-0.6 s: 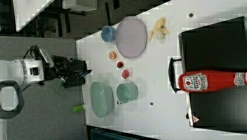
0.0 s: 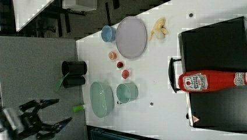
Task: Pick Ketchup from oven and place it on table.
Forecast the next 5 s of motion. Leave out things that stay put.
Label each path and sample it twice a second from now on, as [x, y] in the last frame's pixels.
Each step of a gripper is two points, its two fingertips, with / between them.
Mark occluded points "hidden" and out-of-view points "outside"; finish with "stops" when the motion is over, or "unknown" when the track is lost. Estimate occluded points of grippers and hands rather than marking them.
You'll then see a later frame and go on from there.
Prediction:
red ketchup bottle: [214, 81] [214, 81] [214, 81] [211, 80] [203, 80] [195, 79] [164, 73] [120, 71] [136, 83] [152, 83] [154, 80]
black robot gripper: [59, 100]/[72, 118] [108, 84]/[119, 107] [152, 71]/[162, 96] [172, 65]/[182, 91] [174, 67]/[180, 89] [175, 70]/[179, 87] [150, 68]/[153, 83] [108, 69]/[112, 81] [127, 79]/[129, 89] [145, 80]/[147, 89] [139, 72]/[142, 85]

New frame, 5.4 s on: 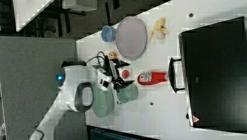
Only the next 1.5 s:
black robot gripper: [130, 65]/[135, 81] [110, 64]/[115, 83] [90, 64]/[95, 84] [78, 63]/[85, 85]

